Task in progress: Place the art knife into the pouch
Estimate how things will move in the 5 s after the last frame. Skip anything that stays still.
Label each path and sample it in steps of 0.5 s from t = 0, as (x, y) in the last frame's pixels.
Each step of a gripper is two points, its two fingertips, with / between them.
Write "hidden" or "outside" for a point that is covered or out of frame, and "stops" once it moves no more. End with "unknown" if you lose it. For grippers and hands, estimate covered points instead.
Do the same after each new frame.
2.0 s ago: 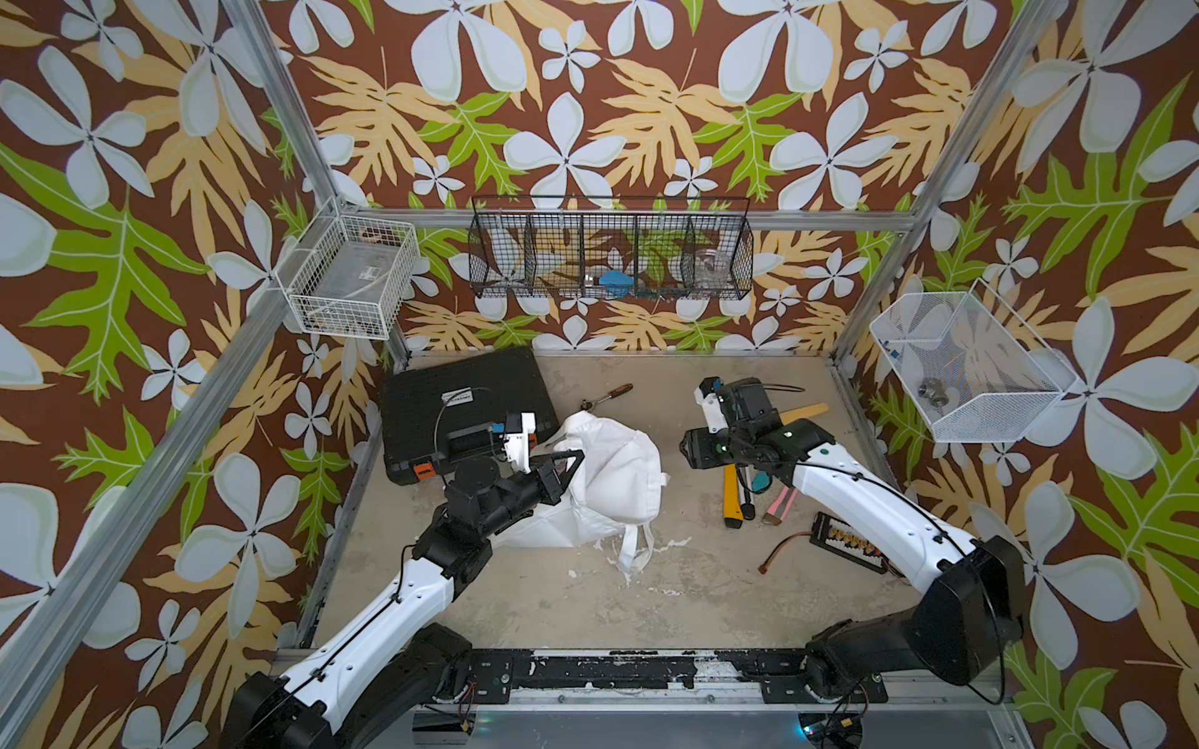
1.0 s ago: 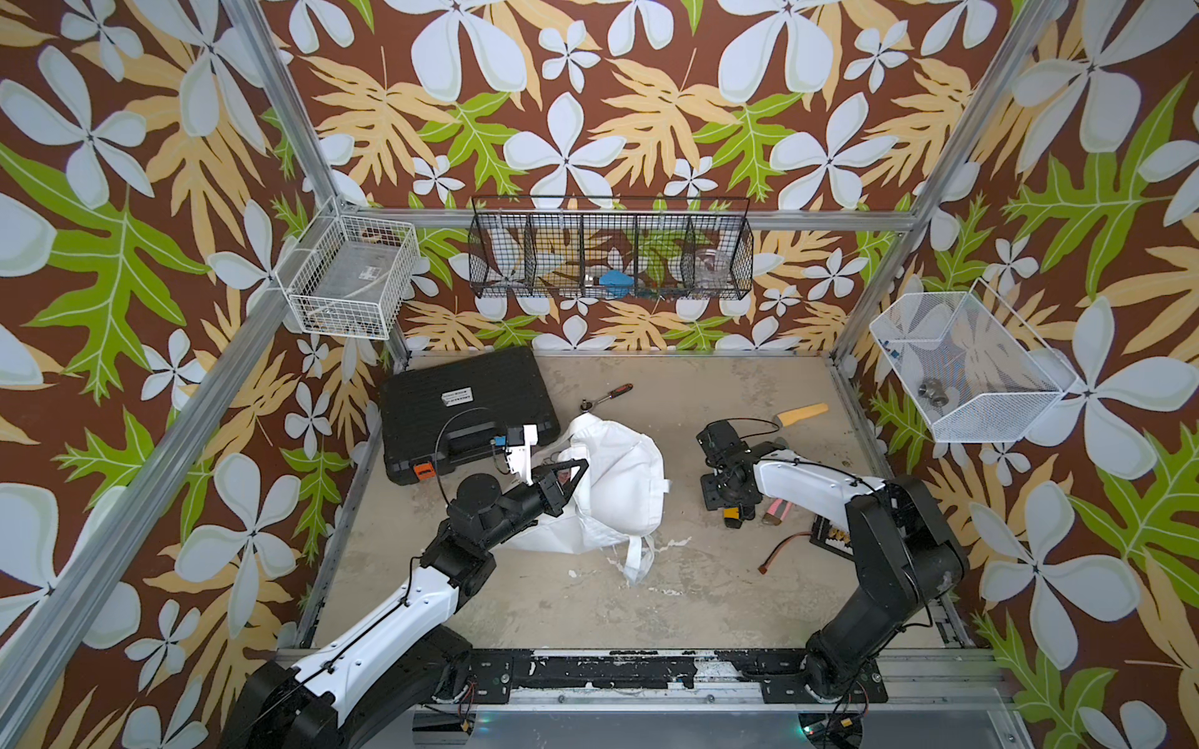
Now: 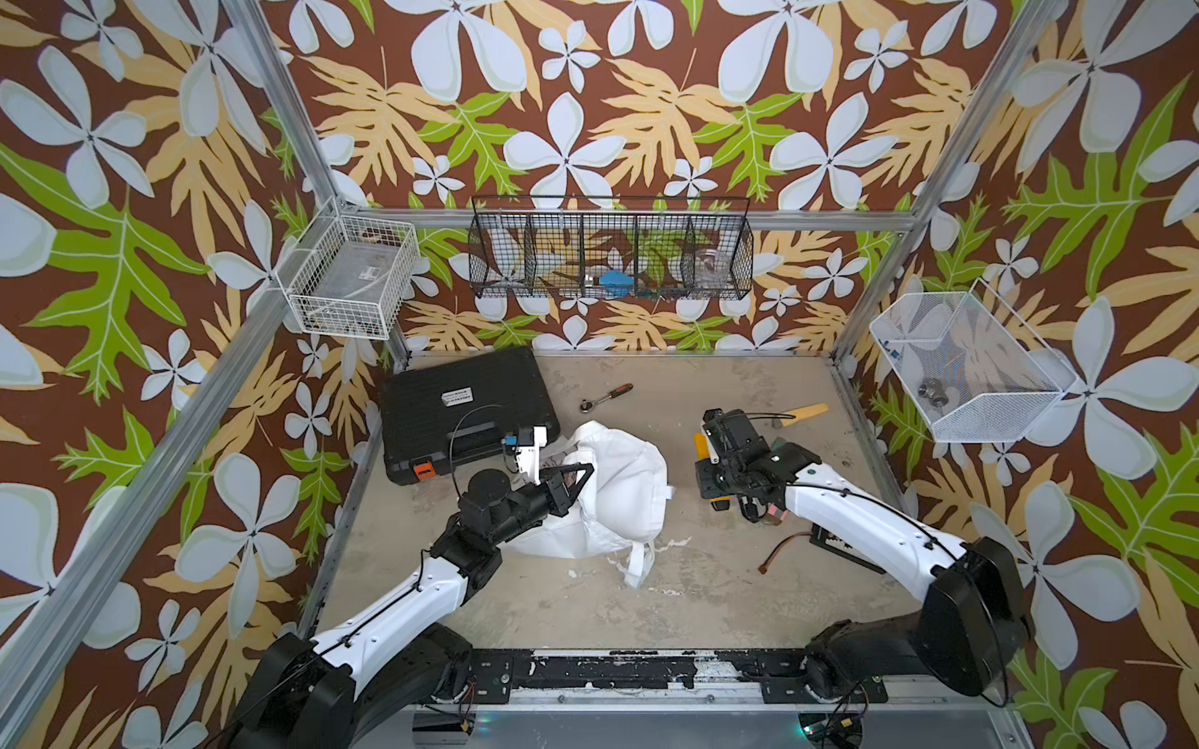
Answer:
yellow art knife with black end: (710, 470) (663, 487) (628, 498) (616, 504) stops
grey and black art knife: (744, 489) hidden (744, 489) (744, 489) (744, 489) (744, 489) (736, 486) (710, 477) (651, 495) (623, 504) (613, 507)
robot's right gripper: (704, 477)/(714, 475) (658, 499)/(667, 495) (616, 498)/(627, 492) (682, 465)/(720, 458) (714, 485)/(747, 483) (725, 480)/(751, 480) (731, 481)/(739, 481) (705, 468)/(715, 466) (636, 488)/(643, 484) (604, 496)/(624, 485) (694, 450)/(729, 447)

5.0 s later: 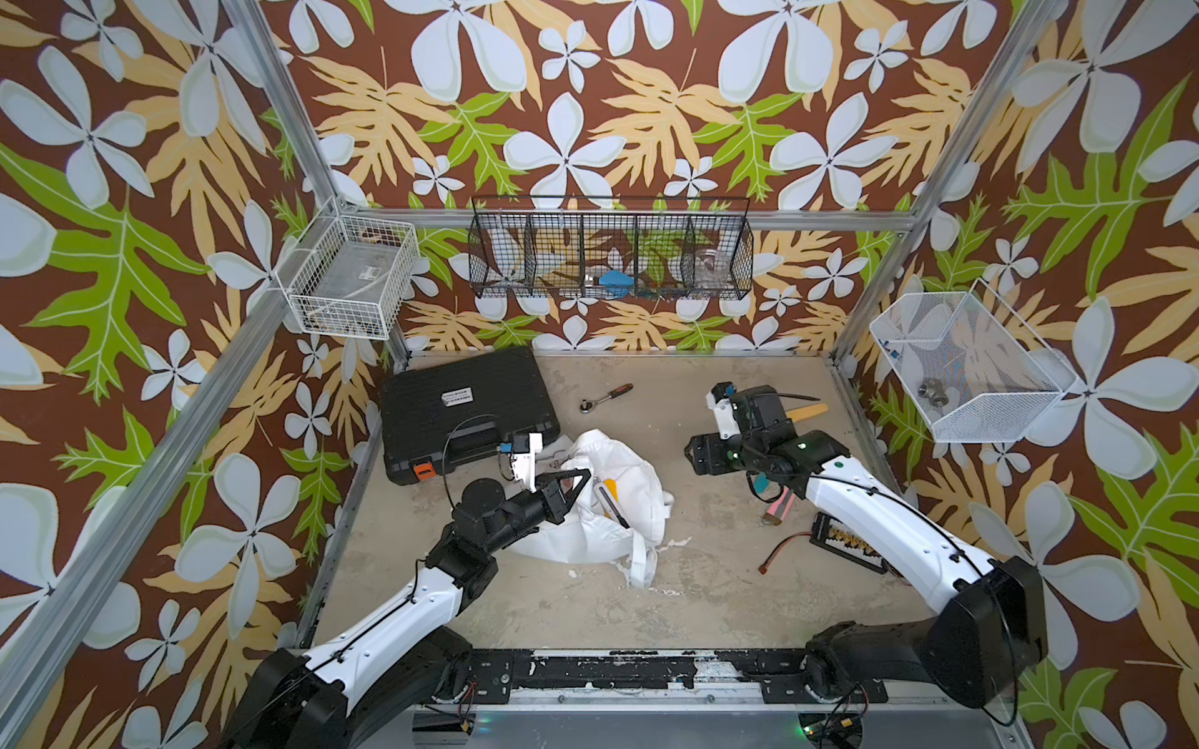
teal art knife: (770, 466) (770, 466) (773, 469) (777, 472) (779, 474) (770, 474) (743, 477) (713, 482) (683, 487) (640, 505) (614, 506)
pink art knife: (785, 496) (785, 496) (786, 496) (788, 495) (788, 494) (778, 494) (754, 499) (732, 505) (710, 511) (669, 521) (633, 510)
robot's right gripper: (686, 452)/(721, 447) (730, 448)/(759, 455) (753, 459)/(781, 468) (769, 471)/(798, 481) (771, 471)/(798, 481) (767, 469)/(782, 474) (744, 468)/(754, 471) (714, 469)/(724, 470) (679, 479)/(689, 477) (633, 516)/(642, 512) (593, 492)/(602, 488)

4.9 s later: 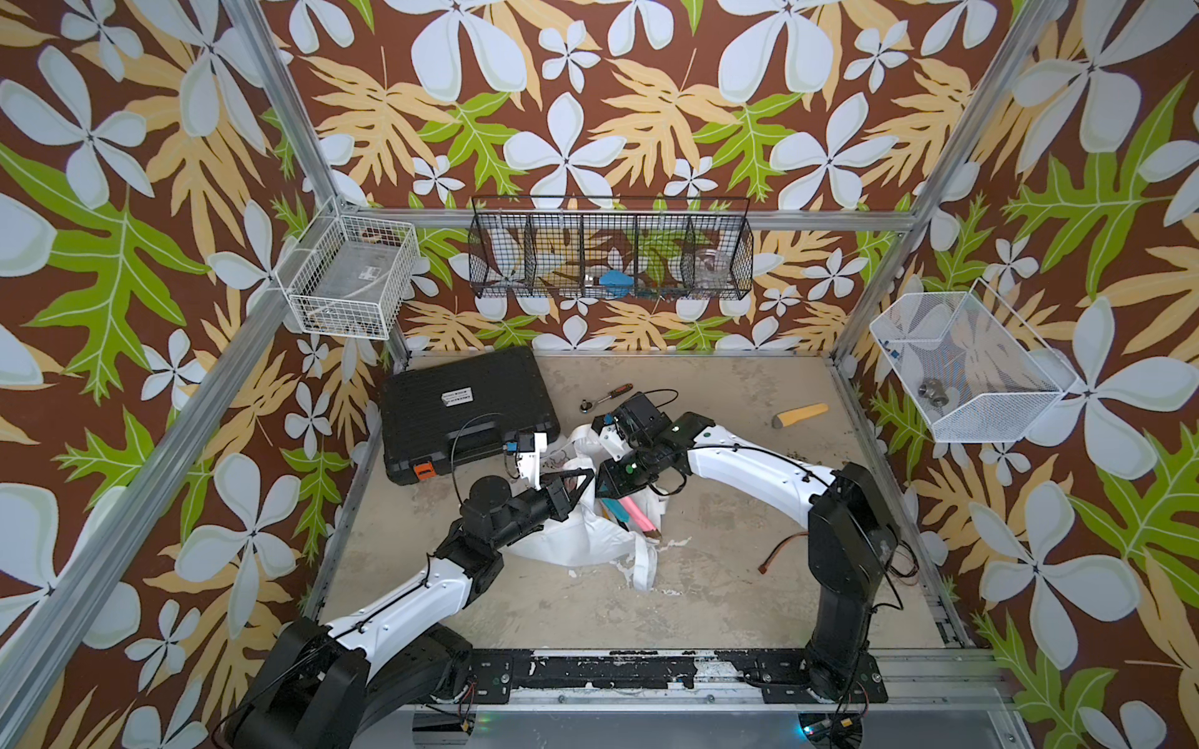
light orange art knife: (800, 416) (800, 416) (800, 416) (800, 416) (800, 416) hidden hidden hidden (792, 399) (786, 401) (773, 406)
robot's right gripper: (596, 493)/(605, 490) (583, 480)/(606, 470) (646, 460)/(675, 450) (700, 421)/(730, 425) (746, 411)/(771, 423) (781, 405)/(797, 423) (793, 411)/(809, 429) (791, 405)/(808, 424) (786, 394)/(804, 414) (784, 398)/(802, 418) (781, 407)/(790, 415)

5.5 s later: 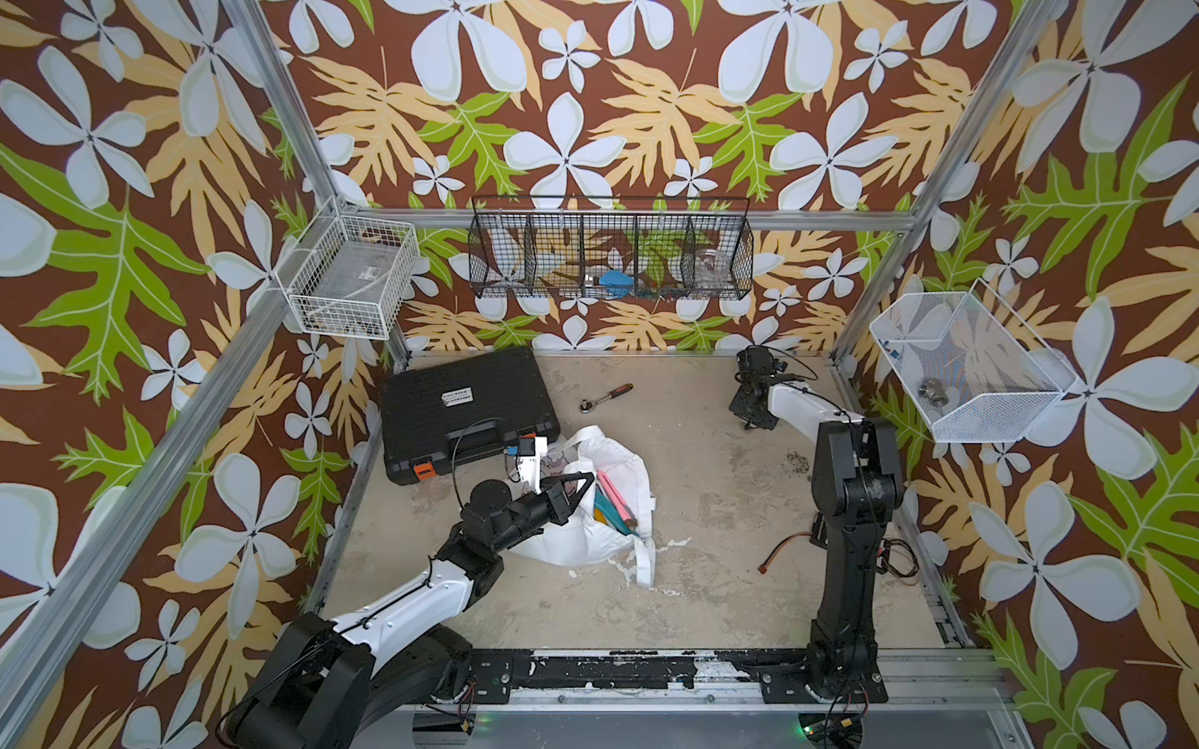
white fabric pouch: (592, 502) (592, 502) (592, 502) (592, 502) (592, 502) (592, 502) (592, 502) (592, 502) (592, 498) (592, 488) (592, 478)
teal art knife: (611, 511) (611, 511) (611, 511) (611, 511) (611, 511) (611, 513) (612, 513) (611, 511) (611, 506) (611, 494) (611, 482)
light orange art knife: (761, 410) hidden (709, 442) (709, 442) (709, 449) (692, 477) (647, 500) (618, 497) (620, 494) (626, 484) (631, 474)
robot's right gripper: (748, 411)/(761, 417) (707, 430)/(723, 432) (695, 424)/(720, 426) (694, 439)/(719, 443) (703, 446)/(714, 448) (688, 477)/(699, 475) (638, 515)/(648, 510) (591, 483)/(602, 479) (606, 471)/(627, 465) (627, 464)/(652, 454) (620, 447)/(621, 446)

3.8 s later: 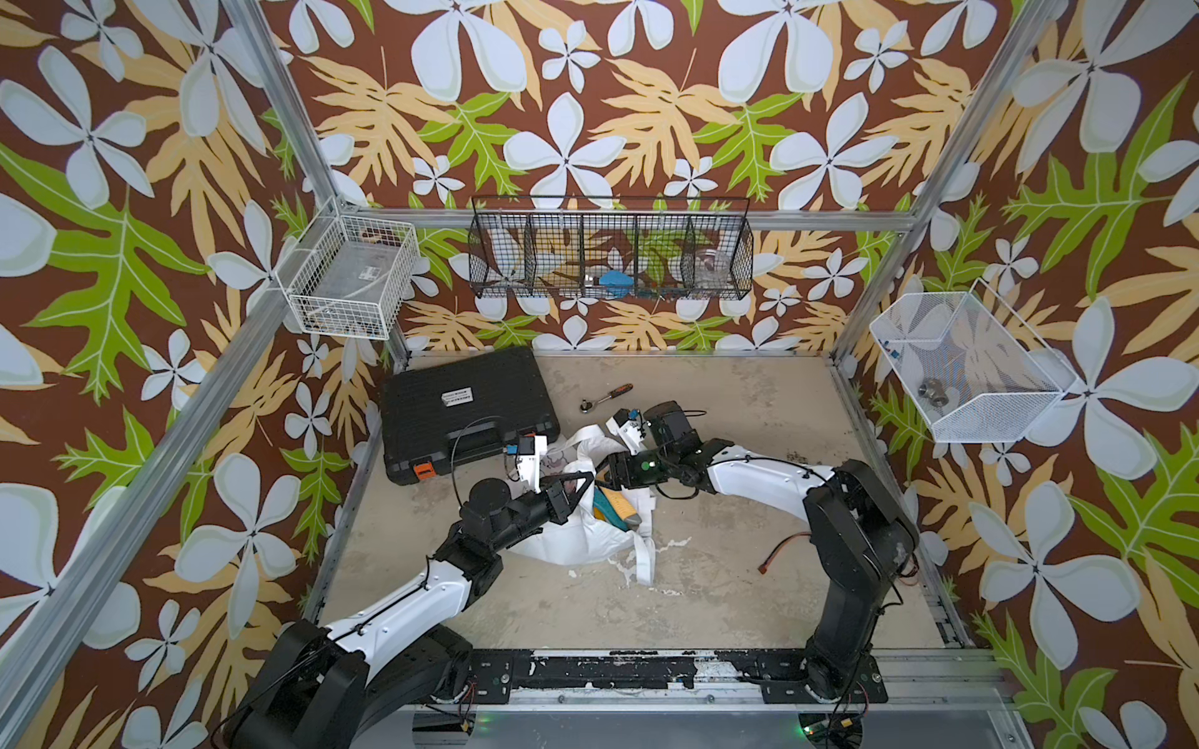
white fabric pouch: (592, 502) (592, 492) (592, 482) (602, 469) (642, 450) (636, 453) (633, 451) (647, 476) stops
yellow art knife with black end: (605, 507) (608, 499) (610, 491) (618, 483) (643, 474) hidden (631, 472) hidden hidden hidden hidden
teal art knife: (611, 511) (611, 499) (611, 487) (613, 479) (620, 487) hidden hidden hidden hidden hidden hidden
pink art knife: (618, 502) (620, 492) (621, 483) (623, 476) (629, 477) hidden hidden hidden hidden hidden hidden
light orange art knife: (618, 498) (624, 488) (629, 478) (634, 467) (635, 455) hidden hidden hidden hidden hidden hidden
robot's left gripper: (591, 476)/(593, 476) (589, 477)/(590, 477) (584, 479)/(586, 479) (576, 443)/(578, 443) (566, 395)/(568, 396) (580, 387)/(582, 387) (561, 386)/(581, 383) (525, 397)/(556, 393) (463, 457)/(508, 447) (455, 467)/(503, 463) (454, 463)/(503, 460)
robot's right gripper: (588, 480)/(605, 479) (631, 467)/(658, 457) (620, 457)/(627, 455) (655, 398)/(655, 398) (720, 387)/(721, 387) (699, 394)/(700, 394) (702, 395)/(730, 393) (722, 397)/(772, 391) (731, 429)/(779, 428) (751, 428)/(799, 433) (764, 426)/(812, 432)

